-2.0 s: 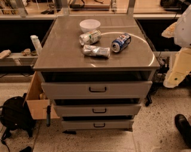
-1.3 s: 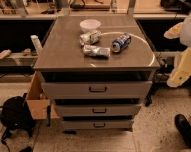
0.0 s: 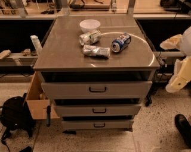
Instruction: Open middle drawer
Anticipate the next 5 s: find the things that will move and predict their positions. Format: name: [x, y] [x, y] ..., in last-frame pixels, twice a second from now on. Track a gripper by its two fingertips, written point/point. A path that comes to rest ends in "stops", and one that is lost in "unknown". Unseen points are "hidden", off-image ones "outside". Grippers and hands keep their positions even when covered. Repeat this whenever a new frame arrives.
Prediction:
robot gripper: [161, 46]/[168, 90] [164, 55]/[169, 98] [169, 64]/[171, 106] [167, 70]/[173, 111] [158, 75]/[175, 115] [156, 80]/[176, 121] [154, 83]/[175, 123] [155, 85]/[174, 125] [156, 89]/[172, 127] [152, 90]/[168, 126] [149, 91]/[164, 124]

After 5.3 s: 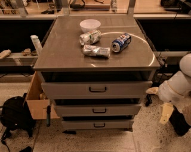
robot gripper: [147, 92]/[161, 123] [141, 92]/[156, 122] [140, 94]/[154, 123] [140, 96]/[153, 124] [140, 98]/[152, 126] [136, 100]/[148, 125] [134, 100]/[146, 125] [135, 102]/[146, 127] [137, 105]/[148, 131] [136, 106]/[147, 131] [135, 107]/[146, 131]

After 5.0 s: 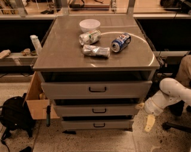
robot gripper: [135, 107]/[146, 131] [136, 109]/[147, 134] [137, 113]/[149, 140] [136, 117]/[149, 144] [134, 118]/[147, 145] [130, 117]/[143, 143] [126, 115]/[139, 141] [125, 114]/[137, 142] [125, 115]/[137, 142] [125, 113]/[135, 144] [124, 111]/[133, 143]

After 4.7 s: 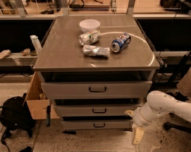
grey drawer with black handle: [97, 109] [97, 109] [97, 109] [97, 109] [97, 109] [97, 109] [97, 109] [97, 109] [97, 109] [97, 109] [97, 113]
robot gripper: [125, 112]/[135, 144] [124, 111]/[133, 143] [124, 111]/[132, 144] [122, 108]/[129, 140] [119, 105]/[127, 136] [118, 103]/[125, 133] [117, 102]/[123, 132] [116, 102]/[122, 132] [115, 103]/[121, 132] [115, 104]/[118, 125] [115, 111]/[117, 123]

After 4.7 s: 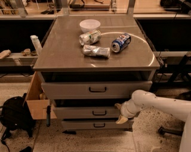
grey drawer with black handle: [97, 110] [98, 114] [98, 115] [98, 115] [98, 115] [98, 115] [98, 115] [98, 115] [98, 116] [98, 117] [98, 118]
robot gripper: [115, 105]/[117, 123] [115, 114]/[117, 124] [116, 115]/[116, 122] [116, 116]/[117, 122] [116, 116]/[117, 123] [116, 115]/[117, 123] [116, 115]/[117, 123] [116, 115]/[117, 122] [117, 117]/[117, 123] [117, 119]/[118, 125] [118, 121]/[118, 127]

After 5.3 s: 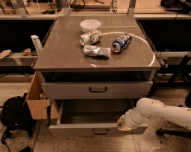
grey drawer with black handle: [98, 118] [98, 118] [98, 118] [98, 118] [98, 118] [98, 118] [98, 118] [98, 118] [98, 120] [99, 122] [99, 123]
robot gripper: [118, 123]/[119, 129] [118, 123]/[119, 129] [118, 123]/[119, 129] [119, 113]/[122, 138] [120, 107]/[124, 137] [120, 109]/[122, 132] [119, 117]/[120, 124] [118, 118]/[119, 122] [119, 122]/[120, 125] [121, 128]/[122, 131] [122, 133]/[123, 137]

